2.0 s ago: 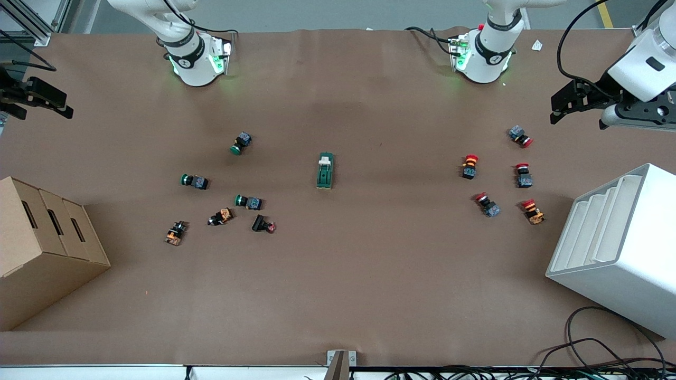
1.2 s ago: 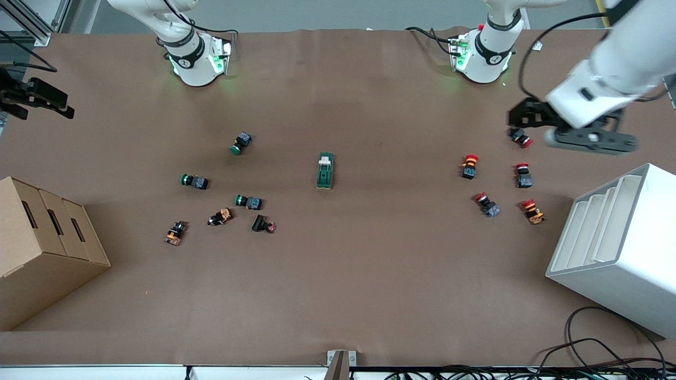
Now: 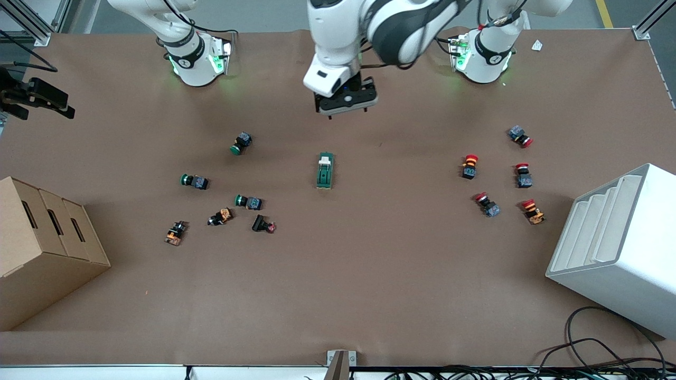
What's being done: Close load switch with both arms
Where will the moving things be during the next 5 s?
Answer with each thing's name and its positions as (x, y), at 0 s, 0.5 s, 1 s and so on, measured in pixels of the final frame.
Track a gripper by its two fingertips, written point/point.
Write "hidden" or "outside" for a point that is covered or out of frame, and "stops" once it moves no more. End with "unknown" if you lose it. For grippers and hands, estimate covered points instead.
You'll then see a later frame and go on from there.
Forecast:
robot's left gripper: (331, 117)/(363, 110) (315, 136)/(342, 126) (312, 153)/(337, 145) (314, 161)/(339, 158) (313, 166)/(339, 166) stops
robot's right gripper: (29, 116)/(72, 115) (32, 119)/(75, 118) (67, 156)/(104, 156) (133, 164)/(167, 171) (236, 163)/(264, 178) (288, 164)/(311, 180) (308, 160)/(330, 175) (318, 153)/(339, 168) (321, 158)/(342, 173) (322, 159)/(343, 174) (321, 165)/(341, 181)

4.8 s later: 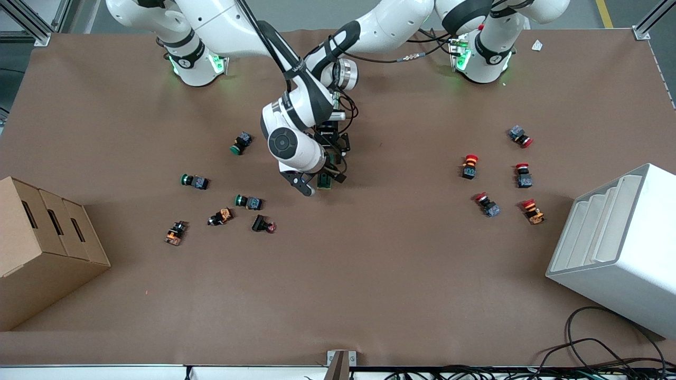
robot's left gripper: (314, 165)/(339, 165) (314, 165)/(339, 165) (314, 165)/(339, 165) (314, 165)/(339, 165) (314, 165)/(340, 165) (314, 165)/(340, 165) (314, 165)/(340, 165) (312, 165)/(338, 157) (307, 173)/(336, 162) (386, 208)/(422, 193) (521, 228)/(565, 221)
robot's right gripper: (321, 160)/(341, 176) (322, 168)/(342, 186) (322, 169)/(342, 186) (323, 176)/(342, 193) (323, 182)/(342, 199) (327, 186)/(346, 203) (286, 201)/(310, 216) (204, 212)/(234, 219) (127, 197)/(161, 198) (95, 174)/(131, 174) (56, 171)/(95, 172)

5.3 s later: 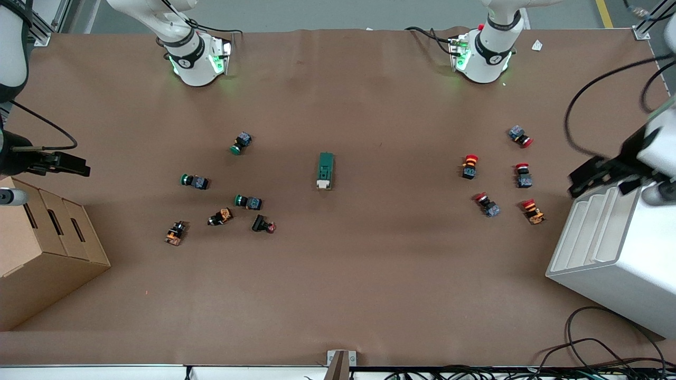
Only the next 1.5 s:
robot's left gripper: (577, 193)/(623, 191) (588, 132)/(633, 132) (558, 107)/(603, 110) (563, 118)/(609, 121)
robot's right gripper: (46, 171)/(87, 172) (47, 167)/(87, 168) (50, 161)/(90, 165) (41, 147)/(83, 151)

